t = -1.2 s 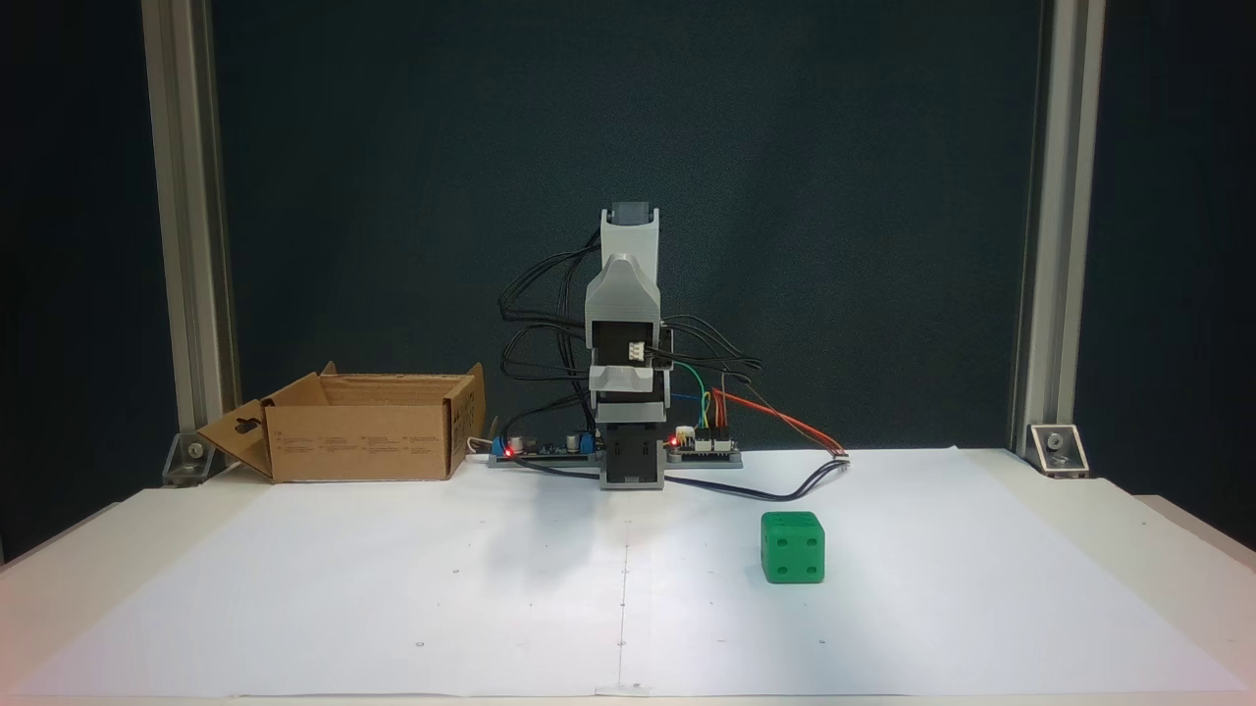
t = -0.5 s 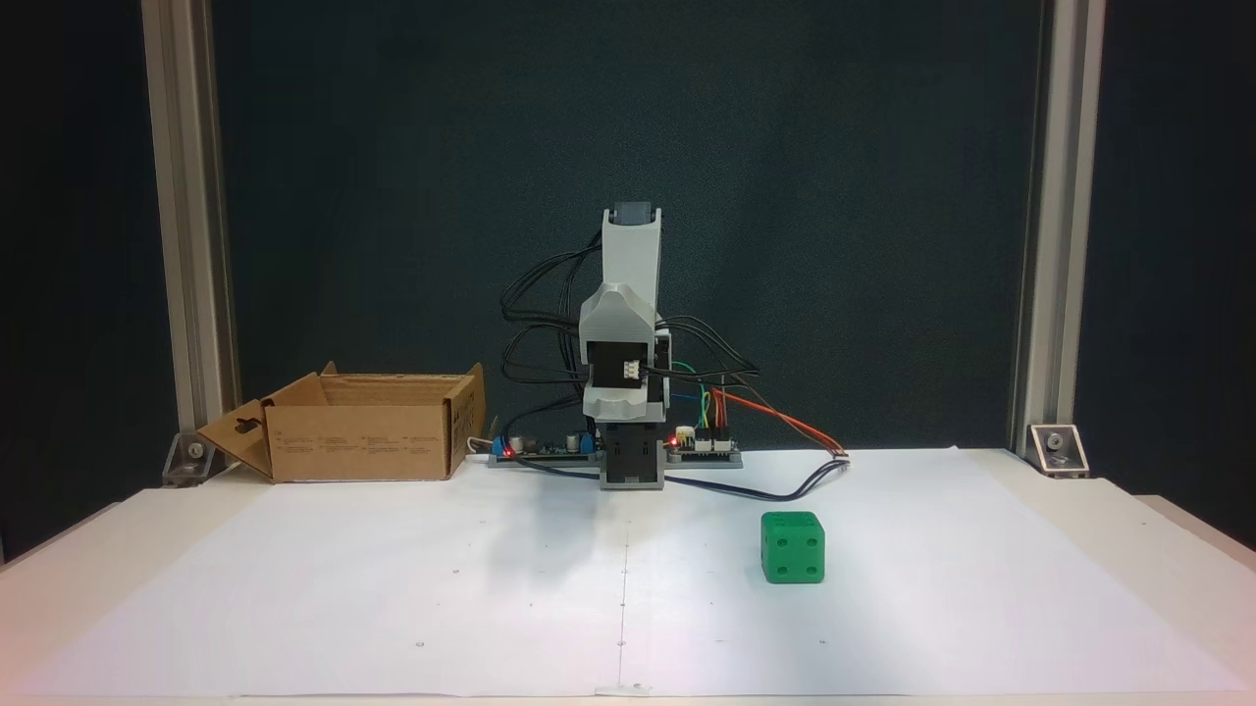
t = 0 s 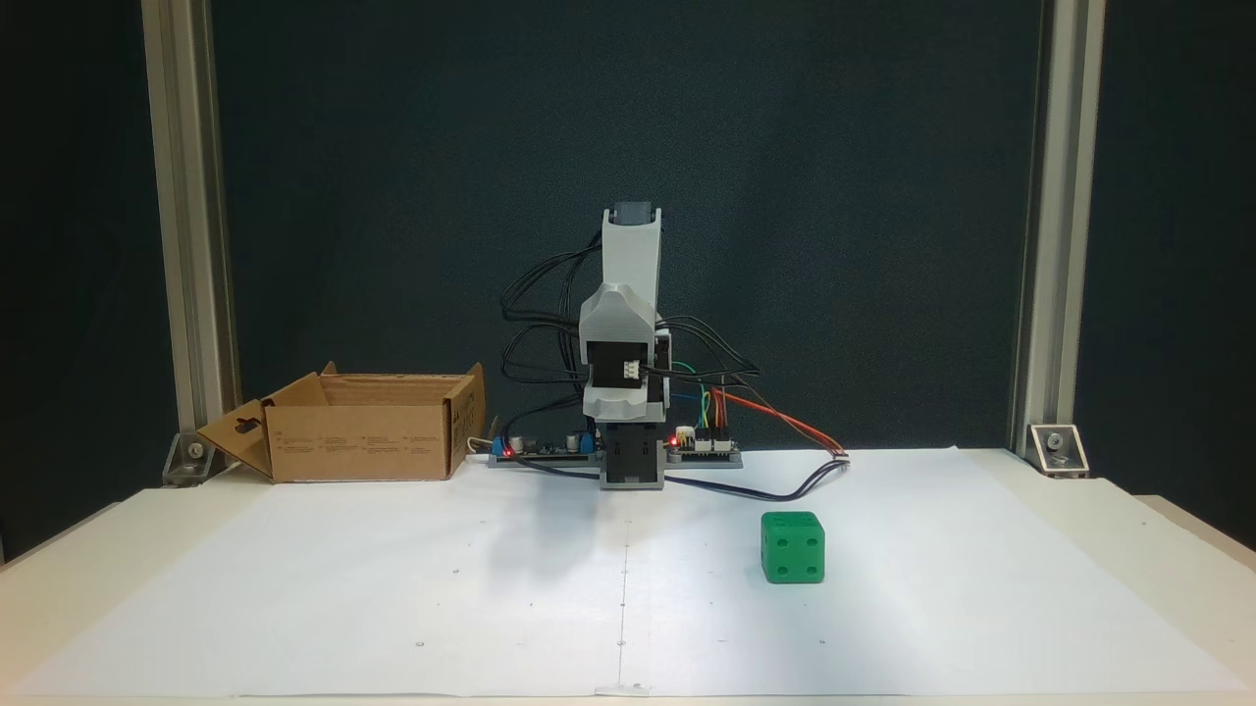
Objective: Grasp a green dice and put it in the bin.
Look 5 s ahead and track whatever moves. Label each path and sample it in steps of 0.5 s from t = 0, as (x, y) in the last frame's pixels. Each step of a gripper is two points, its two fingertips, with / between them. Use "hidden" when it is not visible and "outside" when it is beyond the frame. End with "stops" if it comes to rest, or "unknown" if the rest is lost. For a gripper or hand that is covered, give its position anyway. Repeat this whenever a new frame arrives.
grey robot gripper: (614, 286)/(616, 390) (614, 284)/(616, 392) (612, 275)/(616, 396) (687, 355)/(683, 401) (739, 383)/(729, 388) (788, 408)/(773, 411) (793, 452)/(778, 446) (794, 493)/(780, 480) (809, 536)/(789, 519) (806, 571)/(786, 547) (796, 573)/(782, 547)

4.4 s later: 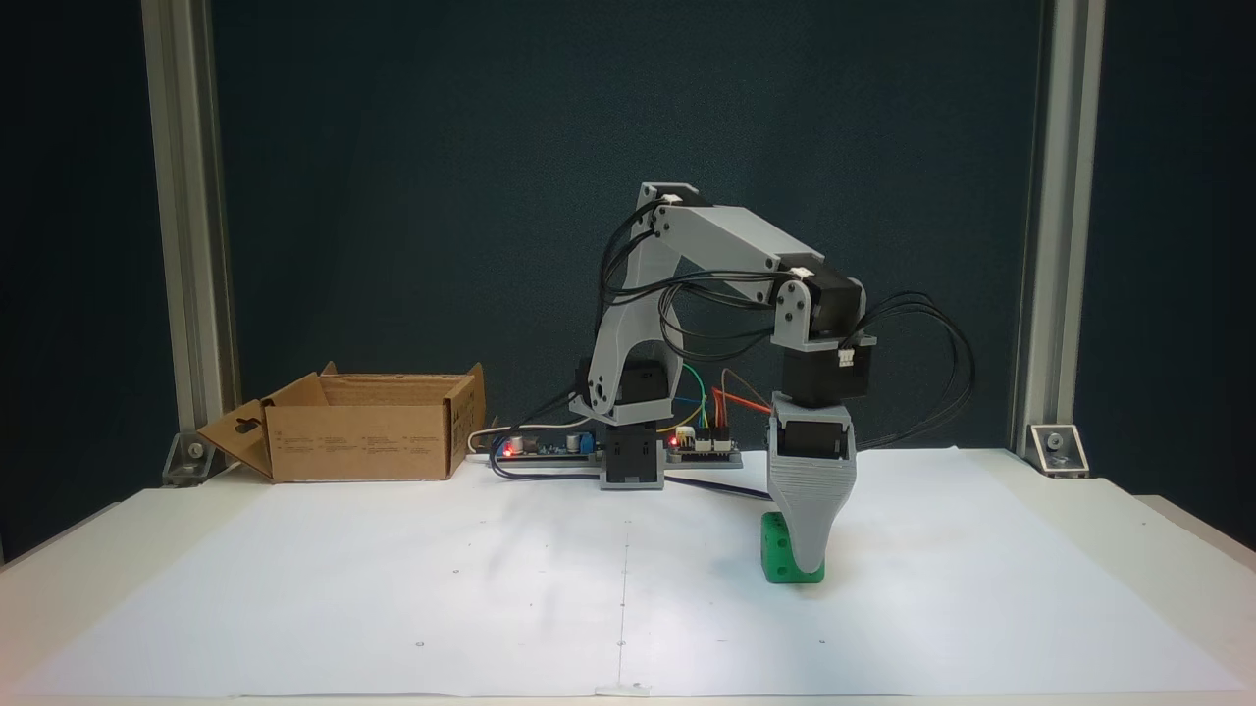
green dice: (793, 547) (791, 545) (789, 543) (725, 384) (452, 333) (365, 316) (392, 380) hidden hidden hidden hidden
grey robot gripper: (809, 571)/(787, 547) (798, 573)/(783, 547) (787, 575)/(779, 547) (714, 403)/(729, 392) (413, 334)/(472, 360) (330, 311)/(387, 341) (360, 382)/(420, 388) (339, 392)/(420, 399) (292, 227)/(358, 295) (546, 307)/(569, 372) (610, 356)/(622, 433)

